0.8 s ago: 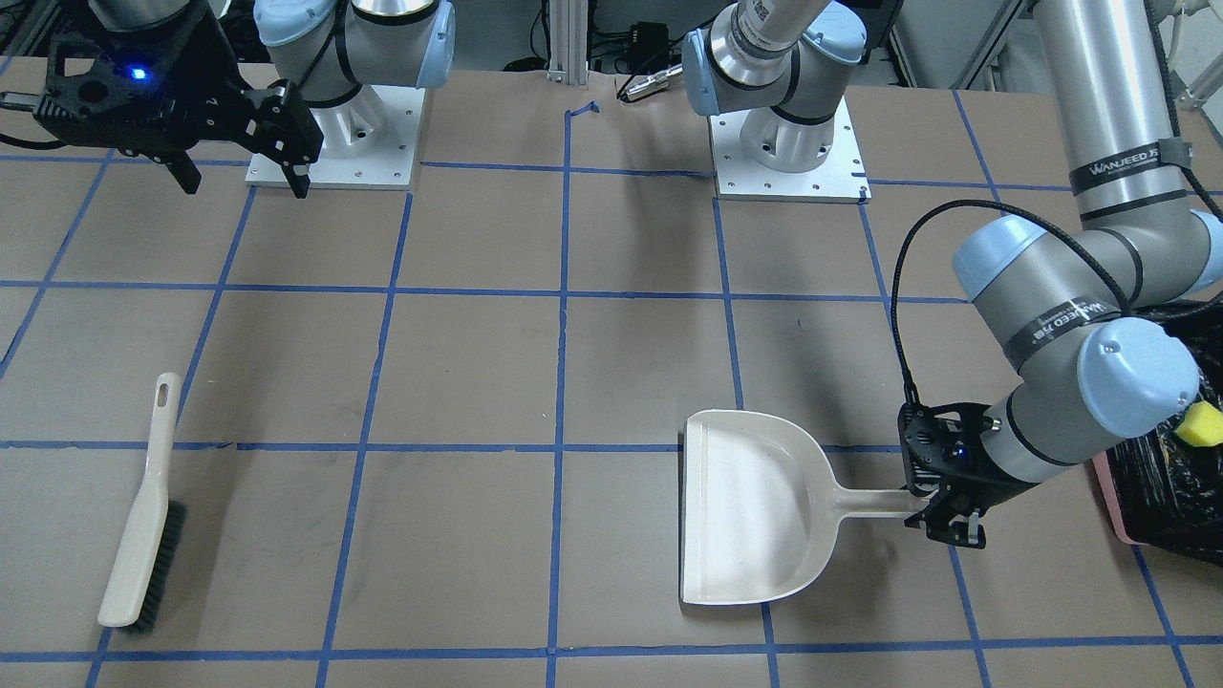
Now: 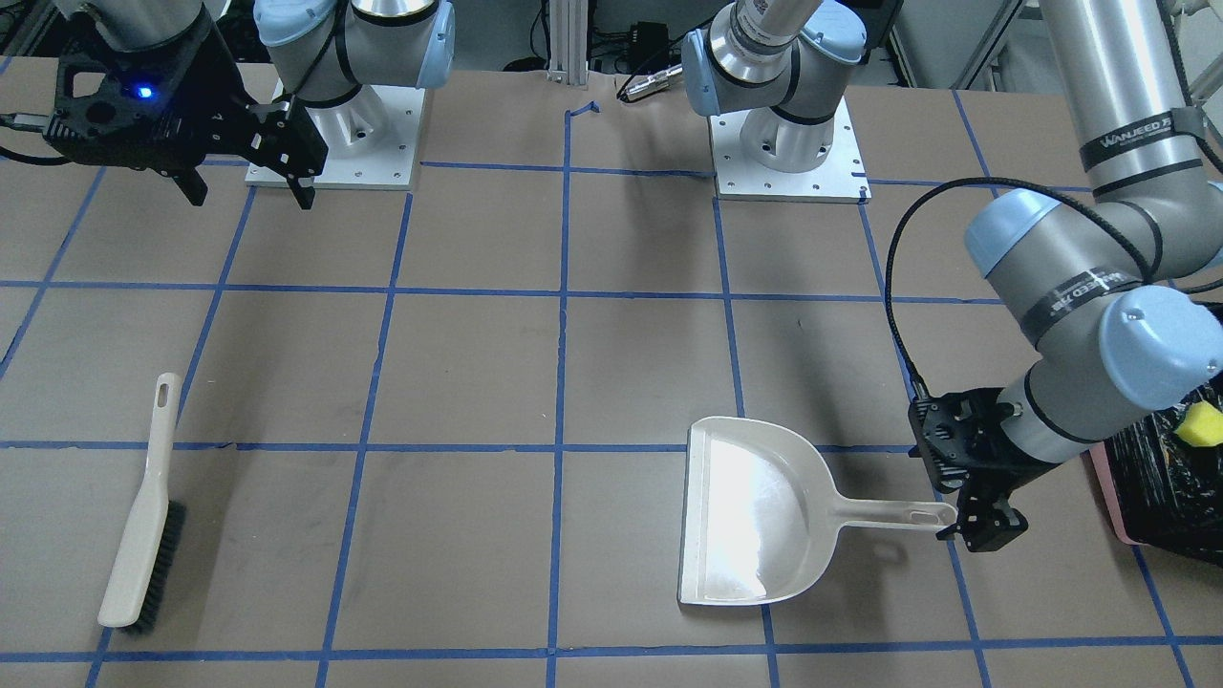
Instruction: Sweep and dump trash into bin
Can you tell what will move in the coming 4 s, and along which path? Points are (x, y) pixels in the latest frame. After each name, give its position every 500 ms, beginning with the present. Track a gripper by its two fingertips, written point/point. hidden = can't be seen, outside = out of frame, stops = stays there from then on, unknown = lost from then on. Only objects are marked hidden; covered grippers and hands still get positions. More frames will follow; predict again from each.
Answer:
robot's left gripper: (937, 533)/(912, 457) (1078, 455)/(1029, 384) (1200, 400)/(1133, 347) outside/(1177, 350) (1221, 404)/(1133, 362) (1131, 346)/(1032, 324) (992, 268)/(893, 264) (891, 219)/(797, 220) (879, 215)/(786, 215)

